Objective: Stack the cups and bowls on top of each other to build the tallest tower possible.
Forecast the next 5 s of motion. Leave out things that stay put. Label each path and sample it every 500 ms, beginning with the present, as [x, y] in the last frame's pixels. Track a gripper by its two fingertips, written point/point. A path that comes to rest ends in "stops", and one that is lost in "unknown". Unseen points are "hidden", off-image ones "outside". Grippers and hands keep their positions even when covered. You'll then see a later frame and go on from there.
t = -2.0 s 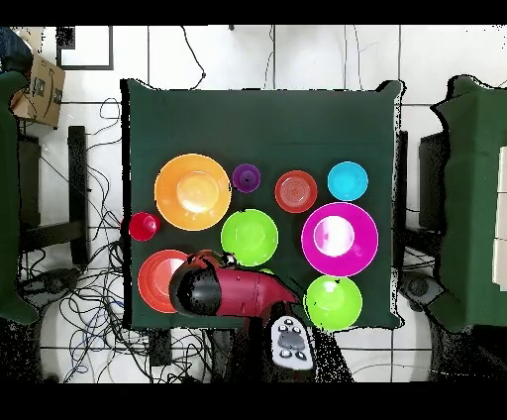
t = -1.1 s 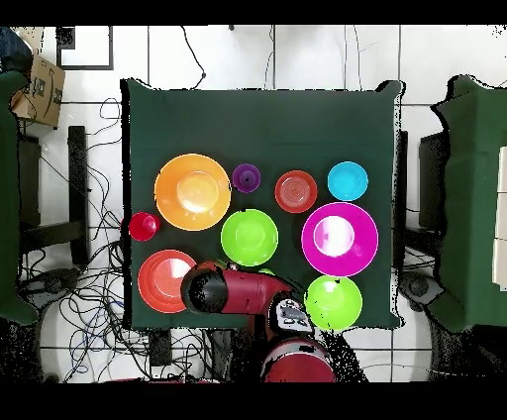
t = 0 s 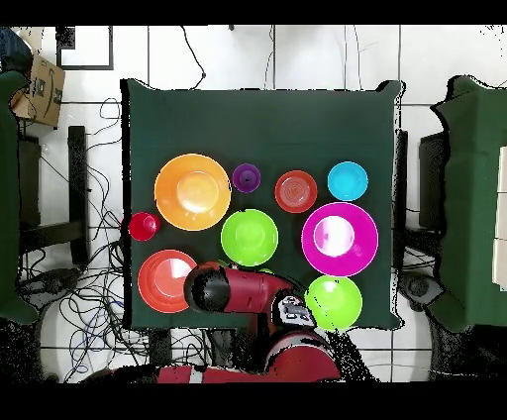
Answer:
gripper: [213, 268]/[227, 267] [212, 271]/[227, 269] [212, 269]/[227, 268] [213, 260]/[228, 259] [211, 254]/[227, 253] [199, 257]/[214, 255] [191, 260]/[206, 258] [189, 263]/[204, 262] [188, 267]/[203, 265] stops

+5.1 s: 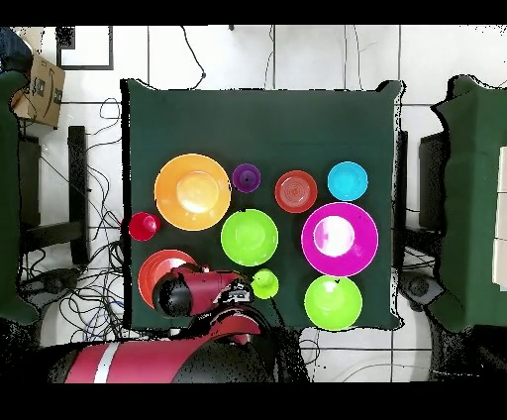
large red bowl: [170, 281] [171, 279] [170, 277] [170, 272] [180, 255] [191, 249] [194, 247] [204, 245] [221, 243] [224, 242] [219, 243]
gripper: [189, 268]/[203, 266] [193, 267]/[199, 267] [193, 267]/[199, 266] [194, 264]/[195, 264] [207, 254]/[207, 254] [217, 249]/[217, 249] [220, 247]/[220, 247] [232, 247]/[232, 247] [248, 244]/[248, 244] [249, 243]/[249, 243] [244, 243]/[244, 243]

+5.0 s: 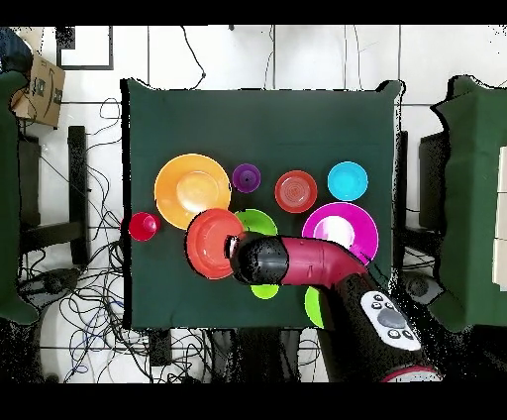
large red bowl: [219, 243] [215, 239] [217, 232] [218, 225] [216, 222] [216, 222] [218, 219] [217, 213] [221, 209] [228, 202] [229, 198]
gripper: [244, 243]/[244, 243] [240, 240]/[240, 240] [243, 232]/[243, 232] [245, 224]/[245, 224] [242, 225]/[242, 225] [241, 226]/[241, 226] [245, 222]/[245, 222] [244, 213]/[244, 213] [249, 210]/[249, 210] [256, 204]/[256, 204] [257, 199]/[257, 199]

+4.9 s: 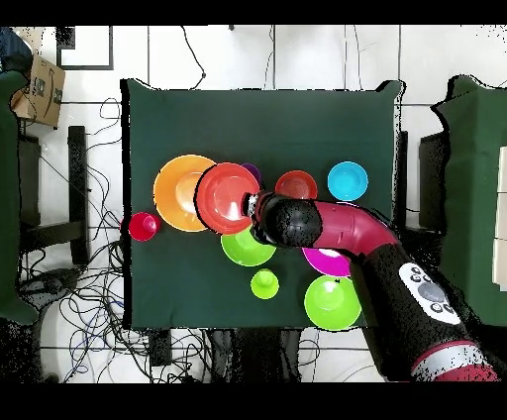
large red bowl: [229, 198] [227, 200] [222, 208] [222, 208] [222, 205] [224, 198] [228, 196] [231, 197] [231, 200] [228, 203] [222, 207]
large orange bowl: [192, 193] [192, 193] [192, 193] [193, 194] [192, 196] [191, 196] [191, 196] [191, 196] [191, 196] [191, 197] [190, 204]
gripper: [257, 199]/[257, 199] [255, 201]/[255, 201] [249, 208]/[249, 208] [246, 211]/[246, 211] [248, 205]/[248, 205] [251, 200]/[251, 200] [256, 197]/[256, 197] [258, 199]/[258, 199] [258, 200]/[258, 200] [255, 202]/[255, 202] [248, 206]/[248, 206]

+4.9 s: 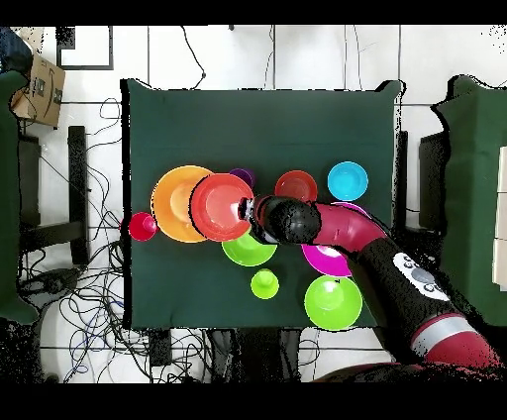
large red bowl: [223, 208] [220, 207] [220, 207] [220, 206] [219, 205] [219, 204] [223, 199] [234, 191] stops
gripper: [249, 206]/[249, 206] [246, 206]/[246, 206] [246, 206]/[246, 206] [246, 204]/[246, 204] [246, 202]/[246, 202] [245, 200]/[245, 200] [248, 197]/[248, 197] [261, 186]/[261, 186] [257, 188]/[272, 189] [257, 195]/[271, 196] [259, 198]/[274, 199]

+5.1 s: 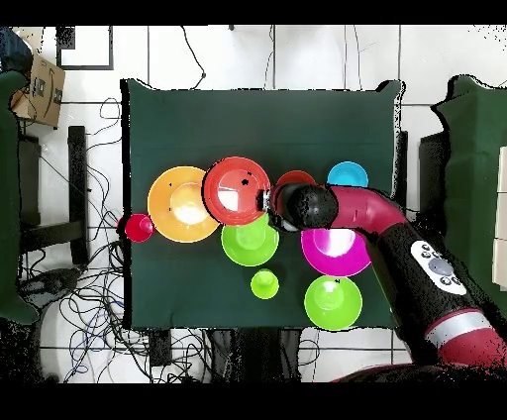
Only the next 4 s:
gripper: [259, 198]/[274, 199] [268, 192]/[283, 193] [272, 190]/[287, 191] [280, 190]/[296, 192] [294, 191]/[311, 192] [296, 192]/[314, 193] [297, 201]/[314, 202] [297, 210]/[313, 210] [297, 212]/[313, 212]

